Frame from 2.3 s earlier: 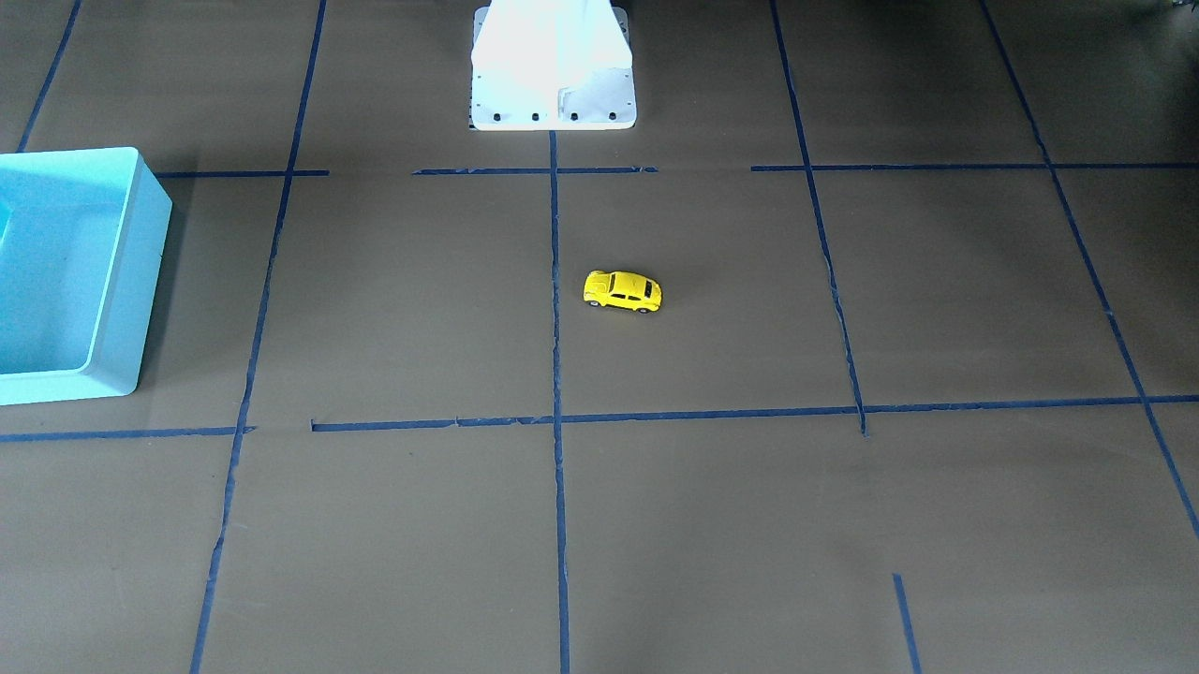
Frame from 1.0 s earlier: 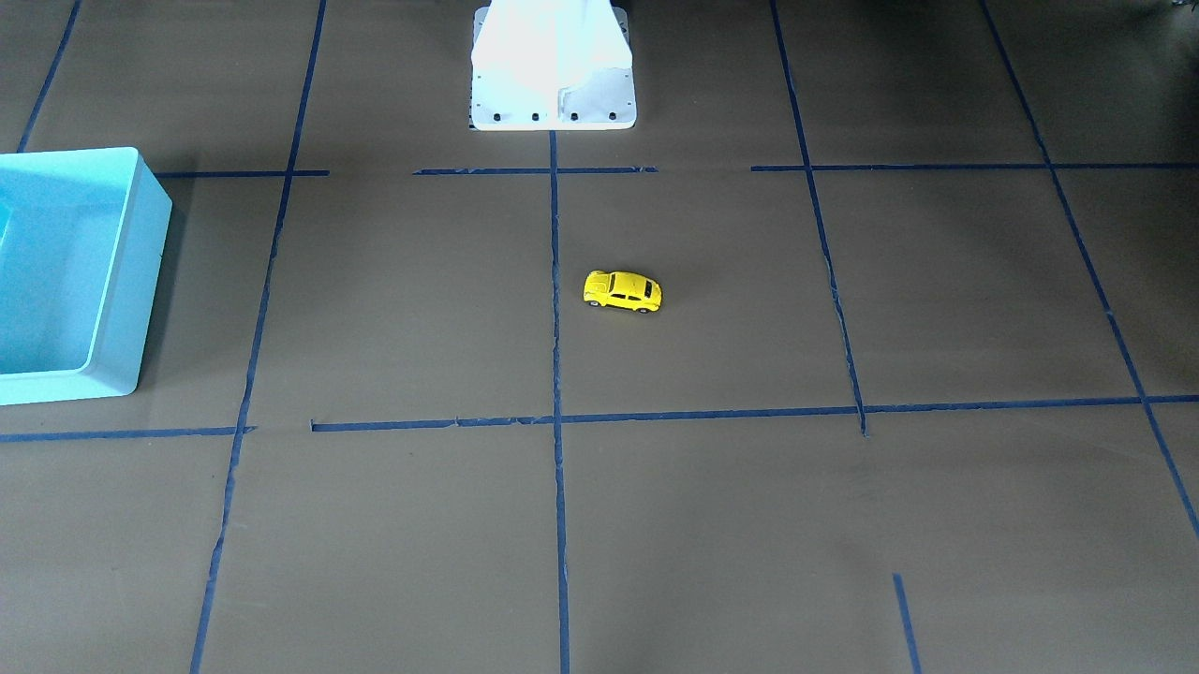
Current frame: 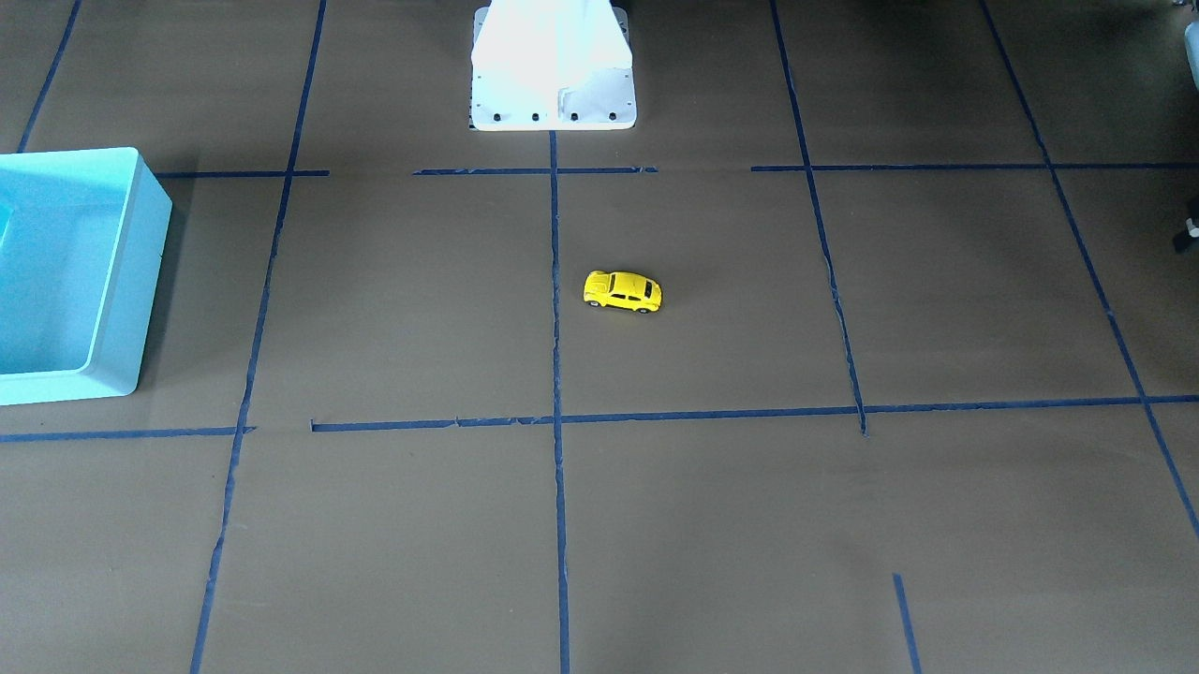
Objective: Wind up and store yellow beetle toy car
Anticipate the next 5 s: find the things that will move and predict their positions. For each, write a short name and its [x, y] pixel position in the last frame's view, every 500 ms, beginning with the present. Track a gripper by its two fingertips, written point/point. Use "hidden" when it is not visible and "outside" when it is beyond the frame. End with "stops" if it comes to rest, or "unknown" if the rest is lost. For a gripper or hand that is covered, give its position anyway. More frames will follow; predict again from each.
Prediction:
robot's left gripper: outside/[1178, 249] [1087, 311]/[1015, 275] [945, 330]/[881, 280] [764, 297]/[718, 235] [633, 250]/[599, 183] [583, 259]/[558, 190] [576, 281]/[570, 216] [579, 287]/[584, 229] [589, 300]/[597, 245] [594, 313]/[603, 260] [591, 313]/[601, 262]

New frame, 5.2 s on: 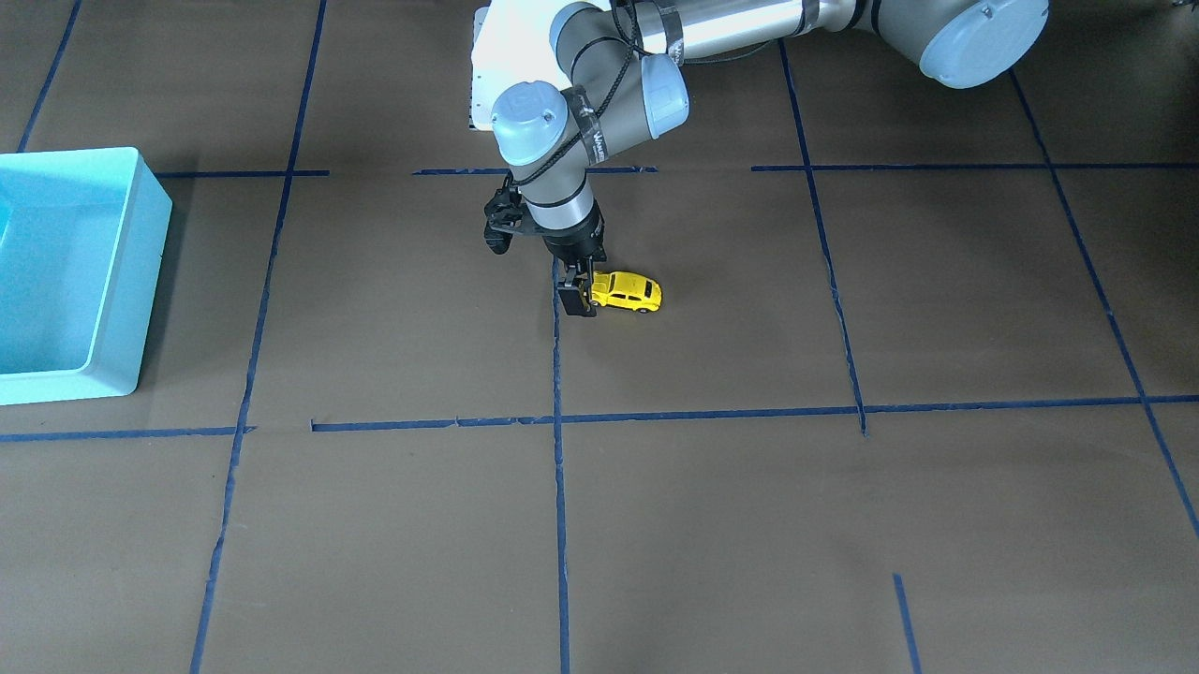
yellow beetle toy car: [622, 290] [621, 292] [620, 294] [602, 291] [591, 293] [583, 298] [579, 296] [580, 300] [590, 301] [603, 300] [617, 300]
robot's left gripper: [589, 313]/[599, 262] [591, 306]/[599, 278] [585, 308]/[592, 279] [567, 308]/[568, 279] [554, 305]/[559, 276] [549, 311]/[554, 282] [548, 311]/[551, 282] [549, 315]/[551, 286] [555, 317]/[557, 288] [568, 320]/[570, 291] [586, 317]/[588, 288]

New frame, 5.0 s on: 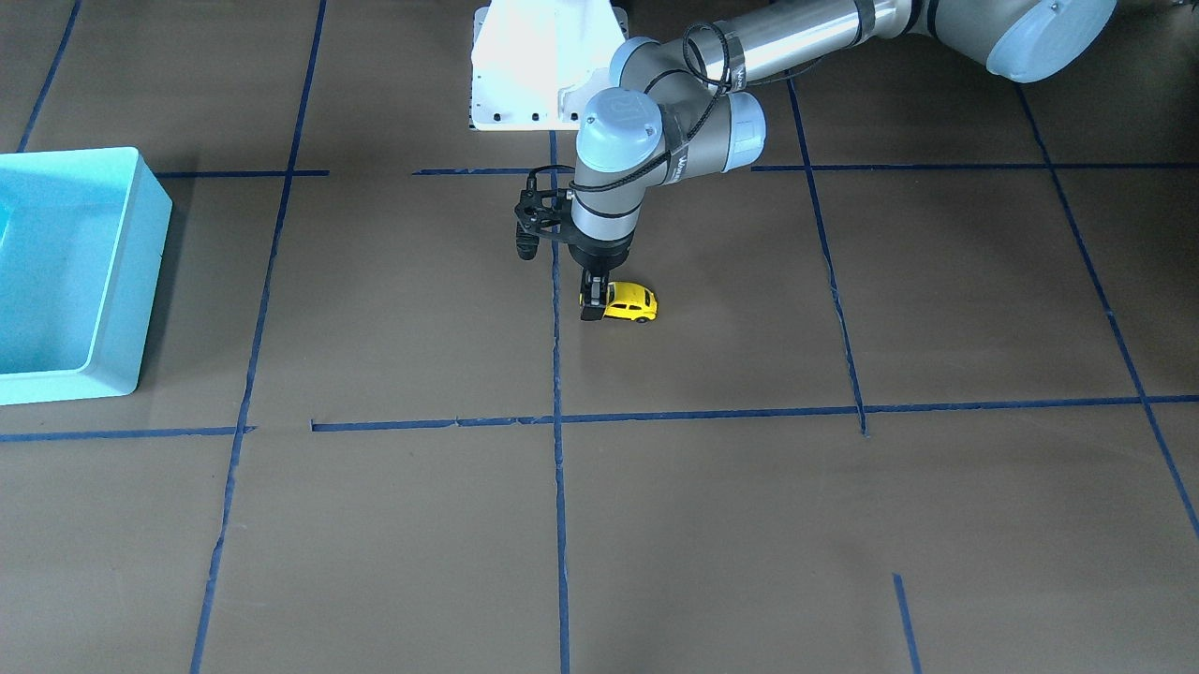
yellow beetle toy car: [618, 300] [635, 297] [650, 295] [659, 294] [568, 290] [475, 287] [362, 284] [319, 283] stops
robot's left gripper: [587, 317]/[589, 288] [606, 315]/[606, 287] [620, 313]/[620, 284] [627, 312]/[627, 284] [630, 320]/[632, 270] [635, 324]/[636, 271] [650, 331]/[649, 277] [715, 337]/[703, 280] [850, 353]/[800, 298] [1023, 371]/[940, 335] [1153, 349]/[1062, 327]

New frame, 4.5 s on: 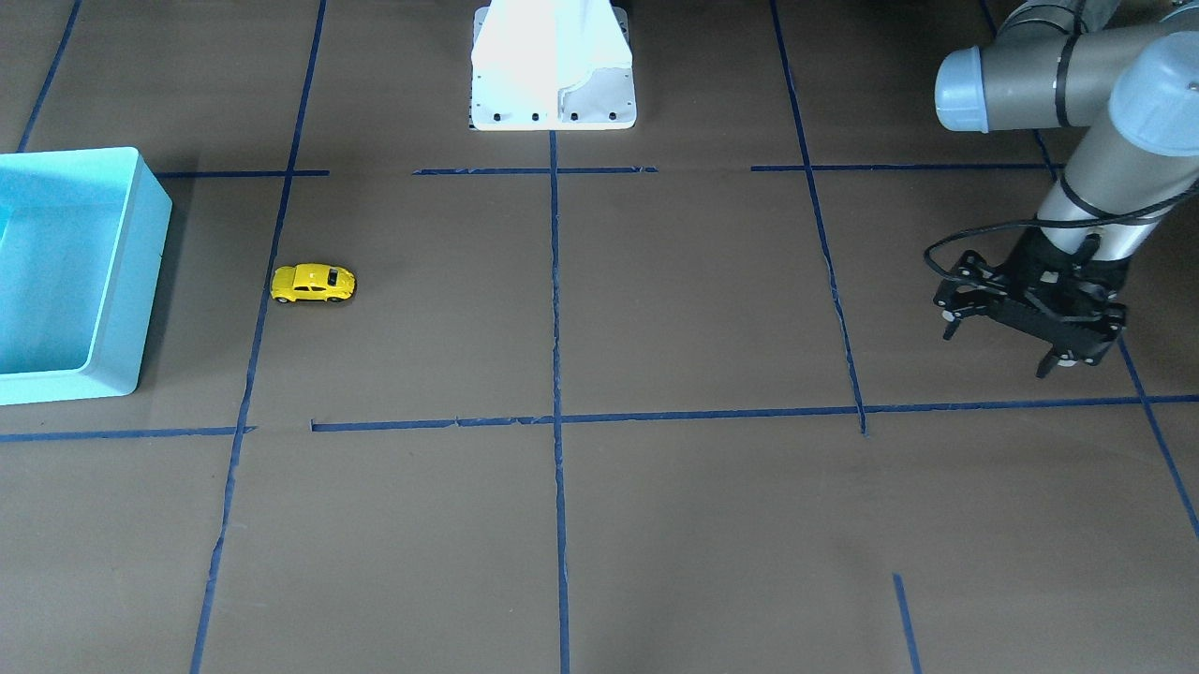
yellow beetle toy car: [313, 283] [313, 283] [313, 283] [313, 283] [313, 283] [313, 283] [313, 283] [311, 286] [310, 290] [295, 287] [246, 271]
robot's left gripper: [1031, 371]/[947, 336] [1158, 346]/[1066, 325] outside/[1162, 296] outside outside stops
robot's right gripper: outside outside [91, 235]/[11, 289] [220, 226]/[162, 285] [277, 211]/[236, 269] [325, 209]/[301, 265] [314, 232]/[299, 289] [323, 256]/[310, 312] [327, 264]/[317, 311] [324, 276]/[319, 300] [269, 257]/[261, 281]

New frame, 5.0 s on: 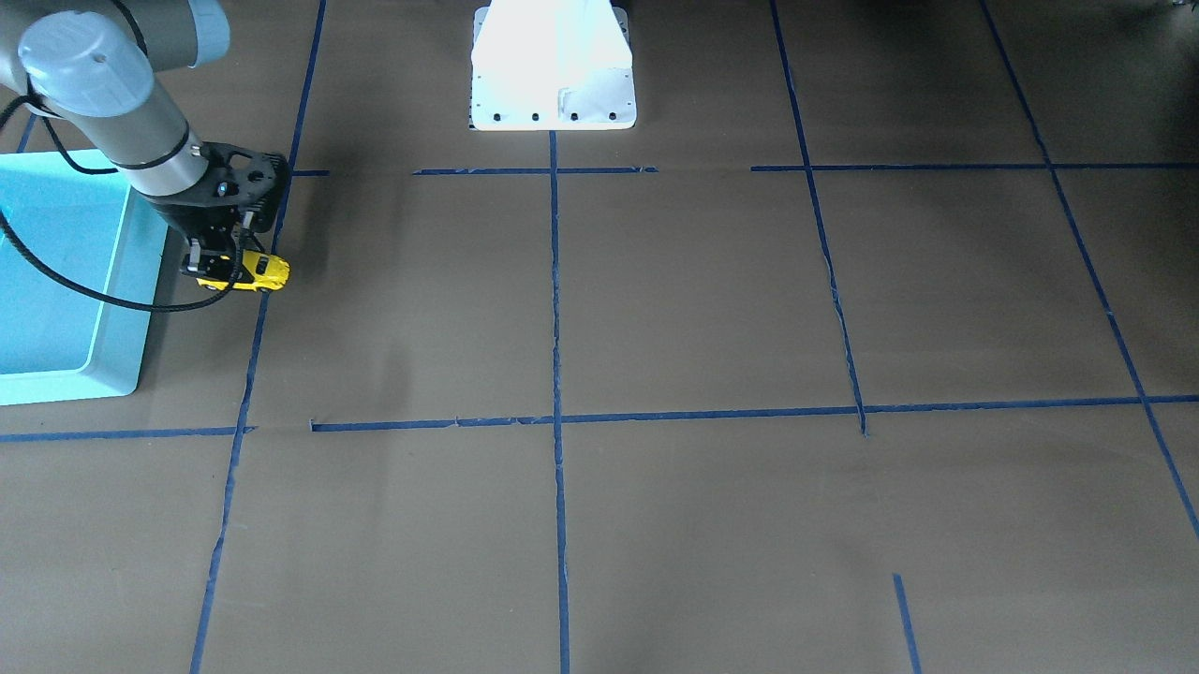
yellow beetle toy car: [244, 270] [112, 241] [23, 229] [25, 254] [26, 278] [40, 281] [55, 284] [60, 286] stops
robot's right gripper: [262, 255]/[254, 279] [103, 220]/[93, 245] [28, 210]/[19, 235] [31, 258]/[23, 283] [40, 265]/[33, 290] [66, 264]/[61, 289] [75, 269]/[70, 294] [75, 266]/[69, 297] [80, 250]/[69, 301] [26, 225]/[2, 280] outside

